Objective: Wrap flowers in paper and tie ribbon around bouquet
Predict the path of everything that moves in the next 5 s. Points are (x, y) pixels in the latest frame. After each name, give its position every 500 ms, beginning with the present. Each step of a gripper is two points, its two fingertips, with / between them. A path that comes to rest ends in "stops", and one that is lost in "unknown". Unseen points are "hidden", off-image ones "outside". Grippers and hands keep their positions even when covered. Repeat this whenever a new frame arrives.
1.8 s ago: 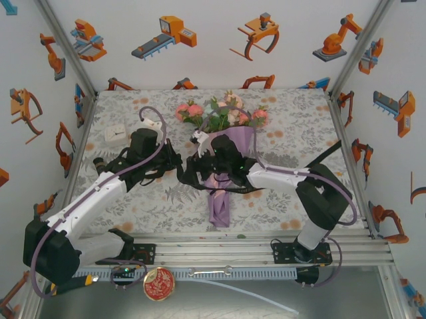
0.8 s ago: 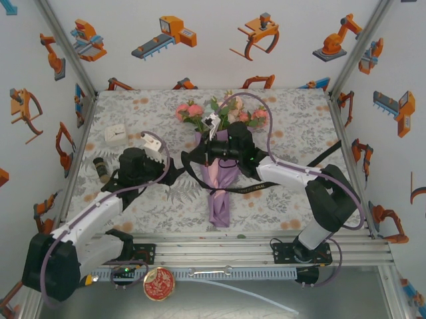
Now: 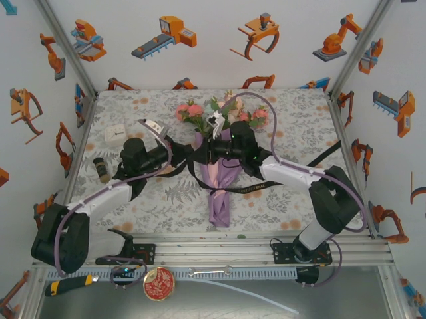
black ribbon: (238, 188) (240, 188) (240, 188) (238, 189) (222, 185) (212, 182) (211, 182) stops
robot's left gripper: (189, 140)/(190, 141) (191, 146)/(191, 146) (190, 147)/(190, 147) (190, 148)/(190, 148) (192, 145)/(192, 146) (196, 149)/(196, 149) (201, 155)/(202, 155) (203, 154)/(203, 154) (204, 154)/(205, 154) (193, 150)/(201, 155) (182, 151)/(193, 153)
robot's right gripper: (191, 145)/(194, 143) (255, 165)/(262, 156) (269, 178)/(274, 171) (270, 177)/(270, 177) (236, 153)/(236, 153) (212, 137)/(212, 137) (202, 140)/(206, 138) (213, 144)/(218, 141) (207, 151)/(212, 149) (211, 150)/(211, 150) (214, 157)/(214, 157)

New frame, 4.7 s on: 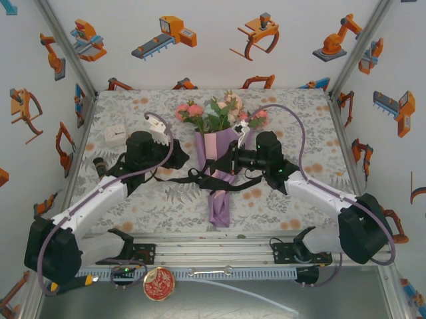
robot's left gripper: (174, 143)/(186, 146) (186, 158)/(197, 160) (192, 158)/(192, 158) (170, 163)/(172, 162) (163, 172)/(172, 170) (187, 166)/(199, 171) (193, 163)/(199, 168) (177, 147)/(177, 147) (167, 153)/(178, 151) (157, 176)/(166, 173) (175, 163)/(187, 165)

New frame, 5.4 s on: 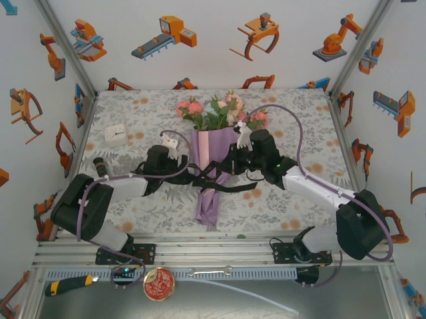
black ribbon: (203, 180) (198, 178) (192, 177) (195, 178) (197, 179) (197, 180) (198, 181) (197, 182) (192, 181) (188, 182) (184, 184)
robot's left gripper: (172, 158)/(187, 162) (155, 148)/(168, 148) (155, 146)/(155, 146) (158, 148)/(158, 148) (199, 172)/(199, 171) (199, 172)/(212, 165) (160, 158)/(170, 147) (177, 160)/(177, 160) (169, 162)/(169, 162) (162, 161)/(162, 161) (162, 161)/(162, 161)
robot's right gripper: (219, 157)/(219, 157) (220, 156)/(220, 156) (220, 156)/(220, 156) (207, 147)/(207, 147) (212, 141)/(212, 141) (215, 144)/(215, 144) (198, 160)/(198, 160) (183, 163)/(186, 161) (205, 170)/(218, 167) (208, 176)/(208, 176) (204, 174)/(216, 174)

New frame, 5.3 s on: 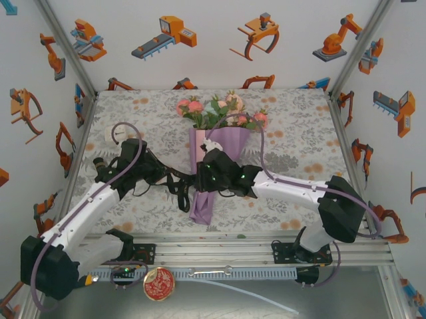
black ribbon: (182, 185) (181, 185) (181, 185) (181, 186) (183, 186) (186, 192) stops
robot's left gripper: (162, 161)/(162, 161) (160, 158)/(160, 158) (159, 161)/(159, 161) (157, 161)/(157, 161) (156, 170)/(159, 168) (152, 164)/(163, 159) (193, 165)/(199, 164) (199, 173)/(200, 172) (203, 169)/(205, 169) (199, 171)/(199, 171) (203, 168)/(203, 168)
robot's right gripper: (196, 174)/(203, 173) (175, 186)/(186, 184) (178, 199)/(187, 196) (185, 202)/(185, 202) (195, 178)/(195, 178) (212, 194)/(212, 194) (210, 193)/(210, 193) (210, 193)/(210, 193) (212, 194)/(212, 194) (212, 194)/(212, 194) (214, 182)/(214, 182)

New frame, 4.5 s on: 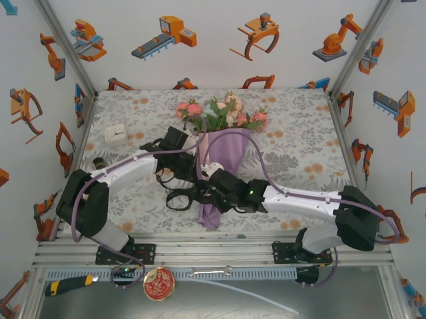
robot's left gripper: (199, 171)/(199, 171) (203, 168)/(203, 168) (203, 168)/(203, 168) (203, 168)/(203, 168) (200, 173)/(205, 173) (198, 173)/(198, 173) (200, 172)/(200, 172) (201, 173)/(201, 173) (201, 173)/(201, 173) (204, 174)/(206, 174) (193, 164)/(200, 165)
robot's right gripper: (212, 194)/(212, 194) (214, 182)/(214, 182) (201, 174)/(202, 173) (207, 175)/(211, 173) (205, 172)/(208, 171) (205, 175)/(211, 174) (211, 175)/(218, 178) (207, 171)/(214, 174) (209, 171)/(215, 173) (215, 173)/(215, 173) (220, 179)/(220, 179)

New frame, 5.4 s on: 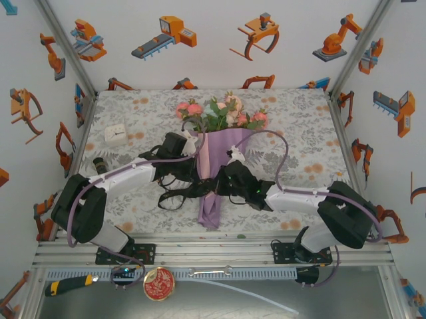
robot's left gripper: (200, 169)/(200, 169) (198, 167)/(205, 168) (204, 168)/(208, 170) (207, 168)/(207, 168) (207, 168)/(207, 168) (207, 169)/(207, 169) (198, 163)/(206, 166) (197, 163)/(200, 164) (205, 169)/(208, 170) (207, 170)/(211, 173) (209, 174)/(212, 175)
robot's right gripper: (214, 175)/(214, 175) (214, 176)/(214, 176) (216, 177)/(216, 177) (210, 176)/(210, 176) (208, 168)/(214, 165) (204, 170)/(211, 167) (207, 173)/(207, 173) (207, 174)/(207, 174) (207, 174)/(207, 174) (209, 176)/(209, 176) (209, 170)/(209, 170)

